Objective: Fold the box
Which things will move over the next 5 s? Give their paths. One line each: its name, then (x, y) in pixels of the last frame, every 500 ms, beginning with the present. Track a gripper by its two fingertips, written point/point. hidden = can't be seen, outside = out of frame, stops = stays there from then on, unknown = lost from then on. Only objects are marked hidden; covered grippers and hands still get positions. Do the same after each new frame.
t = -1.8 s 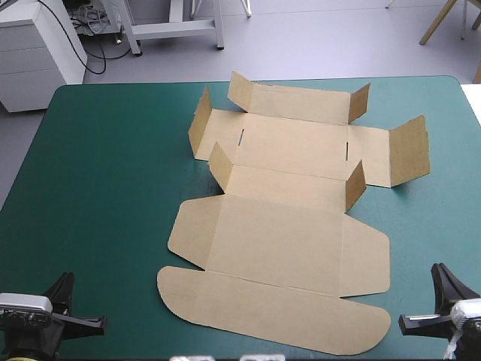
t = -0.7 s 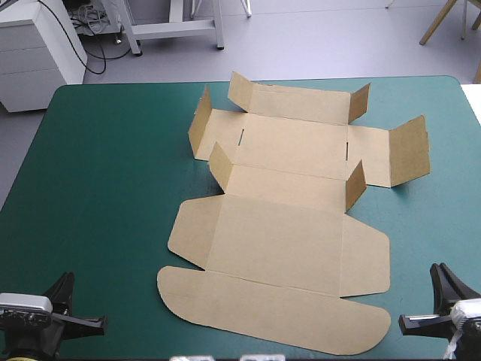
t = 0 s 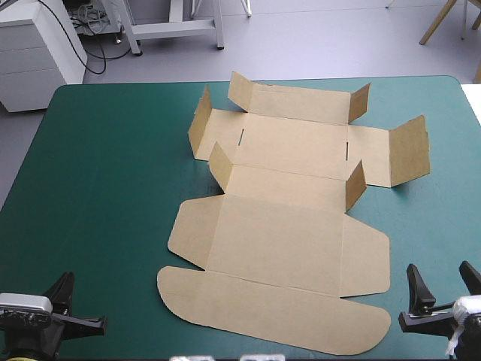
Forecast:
brown cardboard box blank: (286, 212) (286, 212) (286, 212) (286, 212) (286, 212) (281, 218) (271, 229) (268, 236) (265, 232) stops
left gripper: (65, 273)/(71, 273) (65, 273)/(71, 273) (65, 273)/(71, 273) (65, 273)/(71, 273) (65, 273)/(71, 273) (65, 273)/(71, 273) (65, 273)/(71, 273) (65, 273)/(71, 273) (65, 273)/(72, 273) (52, 272)/(83, 273) (37, 271)/(93, 273)
right gripper: (411, 264)/(464, 261) (395, 213)/(443, 211) (376, 206)/(419, 205) (356, 198)/(395, 199) (339, 192)/(370, 193) (337, 193)/(347, 192) (314, 186)/(319, 183) (273, 172)/(274, 165) (266, 171)/(268, 155) (265, 159)/(277, 133) (285, 144)/(311, 120)

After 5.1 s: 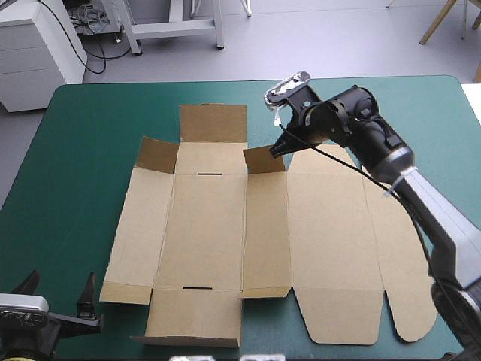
brown cardboard box blank: (265, 232) (265, 232) (265, 232) (265, 232) (265, 232) (266, 231) (267, 231) (264, 221) (252, 214) (250, 220) (266, 228)
left gripper: (36, 271)/(92, 272) (37, 235)/(92, 237) (56, 209)/(103, 212) (88, 221)/(126, 220) (119, 233)/(150, 228) (139, 238)/(168, 232) (148, 232)/(165, 229) (154, 193)/(160, 193) (174, 148)/(178, 152) (211, 132)/(213, 138) (232, 133)/(233, 140)
right gripper: (291, 141)/(319, 119) (333, 187)/(375, 163) (363, 225)/(408, 207) (371, 236)/(417, 219) (380, 247)/(427, 231) (384, 253)/(431, 237) (383, 254)/(431, 238) (383, 256)/(431, 239) (383, 256)/(431, 239) (383, 256)/(431, 239) (393, 250)/(442, 238)

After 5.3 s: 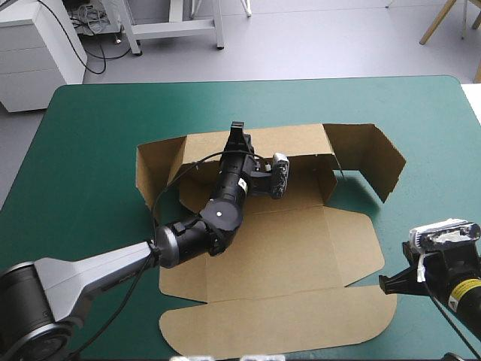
brown cardboard box blank: (271, 234) (262, 240) (262, 240) (262, 240) (262, 240) (262, 240) (258, 241) (255, 242) (246, 241) (218, 237) (213, 234)
left gripper: (240, 138)/(240, 147) (236, 144)/(236, 152) (236, 144)/(236, 152) (236, 144)/(236, 152) (236, 144)/(236, 152) (236, 144)/(236, 152) (236, 143)/(236, 151) (237, 142)/(237, 150) (234, 142)/(234, 150) (226, 139)/(226, 147) (226, 139)/(226, 147)
right gripper: (404, 244)/(455, 237) (397, 228)/(446, 227) (372, 172)/(418, 170) (360, 142)/(402, 138) (354, 139)/(392, 135) (349, 136)/(382, 131) (349, 154)/(371, 146) (348, 175)/(358, 163) (333, 200)/(330, 185) (297, 207)/(293, 192) (289, 209)/(291, 192)

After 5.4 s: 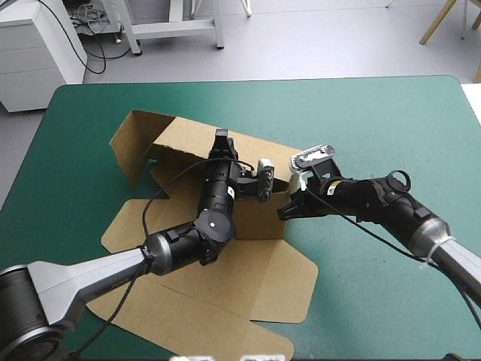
brown cardboard box blank: (209, 232) (209, 229) (209, 226) (212, 220) (222, 210) (228, 210) stops
left gripper: (227, 138)/(227, 147) (226, 136)/(226, 160) (225, 133)/(225, 174) (225, 131)/(225, 184) (216, 127)/(219, 182) (190, 132)/(208, 179) (152, 159)/(194, 183) (90, 173)/(135, 199) (82, 173)/(126, 199) (71, 166)/(119, 191) (65, 163)/(114, 188)
right gripper: (283, 211)/(289, 191) (285, 210)/(291, 191) (286, 210)/(294, 190) (295, 207)/(311, 190) (320, 200)/(356, 190) (338, 204)/(379, 195) (348, 208)/(391, 199) (357, 208)/(401, 201) (338, 217)/(378, 206) (314, 225)/(340, 209) (293, 204)/(320, 202)

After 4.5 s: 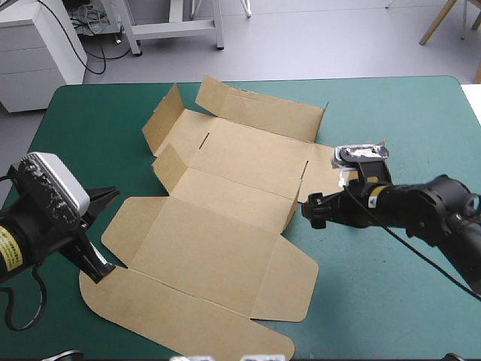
brown cardboard box blank: (228, 210) (228, 210) (231, 211) (245, 218) (271, 226) (276, 226) (267, 223) (266, 226) (264, 228) stops
left gripper: (71, 166)/(119, 191) (65, 163)/(114, 188) (56, 159)/(108, 182) (53, 155)/(105, 178) (53, 150)/(105, 172) (52, 146)/(104, 168) (52, 145)/(103, 167) (50, 143)/(101, 164) (50, 142)/(101, 163) (58, 136)/(107, 171) (92, 151)/(138, 184)
right gripper: (314, 225)/(340, 209) (293, 204)/(320, 202) (288, 208)/(304, 210) (299, 195)/(307, 194) (303, 174)/(307, 170) (289, 163)/(290, 157) (279, 164)/(280, 157) (268, 167)/(269, 154) (263, 166)/(267, 145) (272, 143)/(289, 120) (305, 161)/(335, 139)

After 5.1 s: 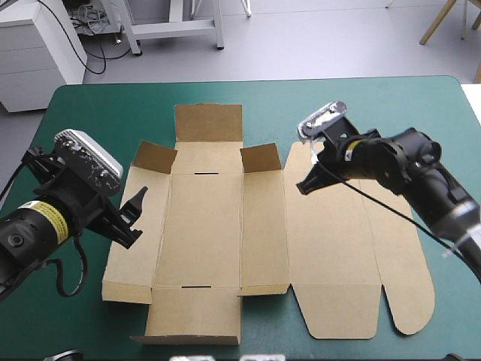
brown cardboard box blank: (263, 229) (263, 229) (263, 229) (263, 229) (263, 229) (264, 229) (265, 229) (261, 228) (255, 226) (249, 225) (244, 226)
left gripper: (101, 156)/(146, 187) (146, 145)/(183, 164) (103, 183)/(117, 193) (110, 224)/(127, 225) (111, 235)/(128, 233) (120, 236)/(137, 229) (137, 237)/(155, 232) (149, 211)/(163, 210) (159, 178)/(168, 180) (168, 145)/(173, 150) (192, 134)/(194, 140)
right gripper: (314, 168)/(346, 146) (351, 195)/(392, 173) (364, 217)/(408, 197) (384, 233)/(431, 215) (404, 248)/(452, 231) (410, 253)/(458, 235) stops

